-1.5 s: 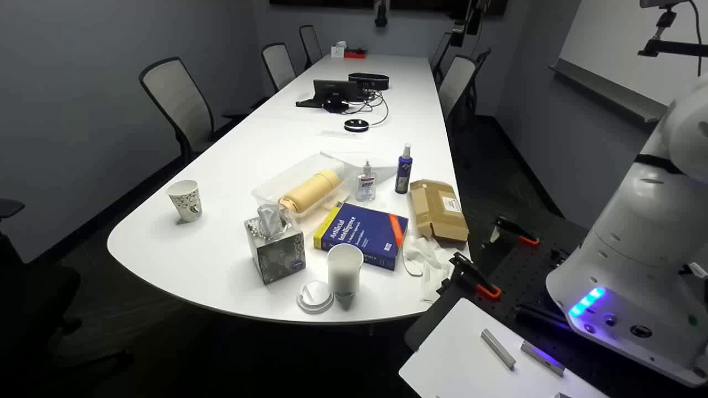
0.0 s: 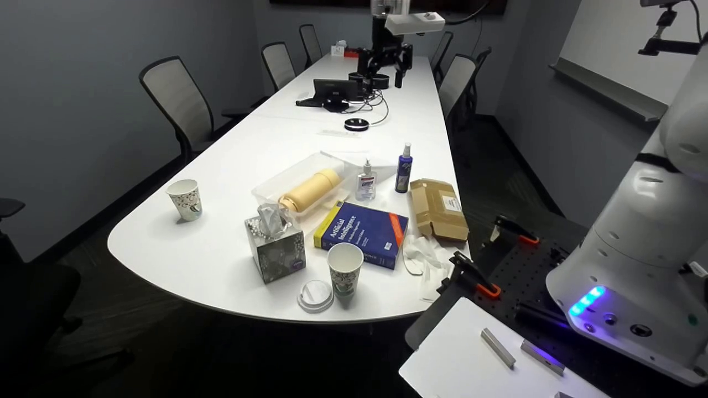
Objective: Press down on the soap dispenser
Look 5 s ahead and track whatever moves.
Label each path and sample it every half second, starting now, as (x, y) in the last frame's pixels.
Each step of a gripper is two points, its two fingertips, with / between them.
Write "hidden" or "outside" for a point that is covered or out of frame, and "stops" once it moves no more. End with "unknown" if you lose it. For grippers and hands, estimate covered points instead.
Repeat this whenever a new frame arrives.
gripper: (396, 87)/(370, 93) (388, 106)/(362, 110) (387, 112)/(360, 114) (386, 121)/(360, 124) (386, 134)/(359, 136) (384, 137)/(359, 139) (376, 147)/(366, 148) (371, 153)/(370, 153) stops

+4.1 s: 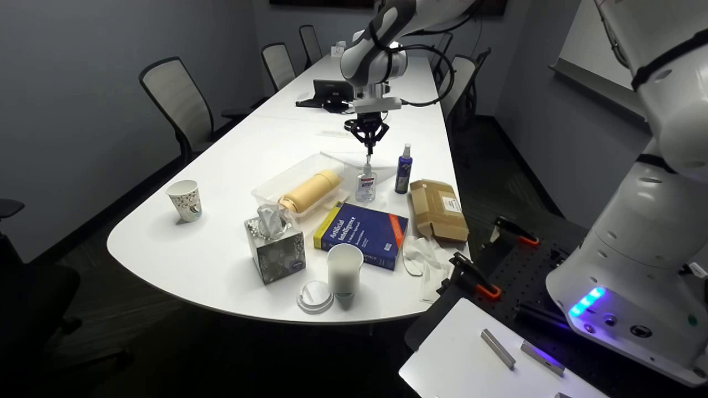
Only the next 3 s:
gripper: (371, 153)/(370, 153) (371, 154)/(370, 154) (370, 155)/(370, 155) (371, 157)/(371, 157) (371, 156)/(371, 157) (375, 152)/(366, 153) (380, 137)/(357, 139)

